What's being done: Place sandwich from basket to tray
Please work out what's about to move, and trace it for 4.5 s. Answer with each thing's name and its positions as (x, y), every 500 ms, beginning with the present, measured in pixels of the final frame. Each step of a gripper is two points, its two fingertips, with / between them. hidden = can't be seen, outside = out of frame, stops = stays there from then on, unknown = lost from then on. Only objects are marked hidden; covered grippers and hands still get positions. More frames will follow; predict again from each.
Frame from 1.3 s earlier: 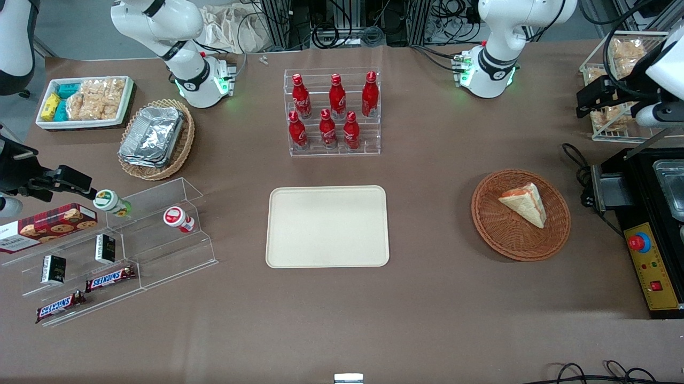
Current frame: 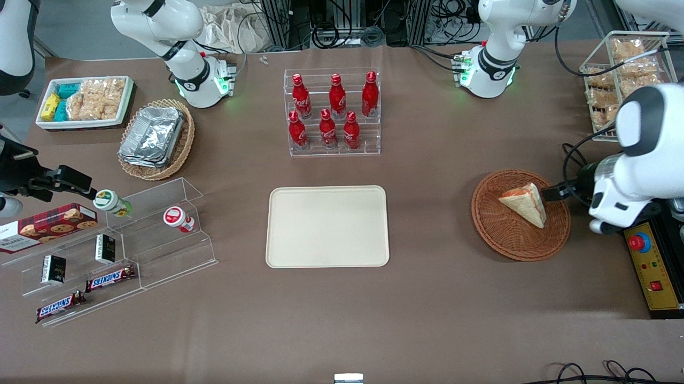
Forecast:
triangular sandwich: (525, 203) (525, 203) (525, 203) (524, 202) (510, 198) (433, 203) (376, 211) (371, 225) stops
gripper: (545, 194)/(578, 180) (525, 205)/(549, 188) (517, 206)/(537, 189) (521, 208)/(530, 200) (506, 193)/(512, 189) (421, 185)/(428, 184) (370, 205)/(377, 205) (362, 220)/(377, 220) (371, 211)/(404, 210) (451, 182)/(490, 177)

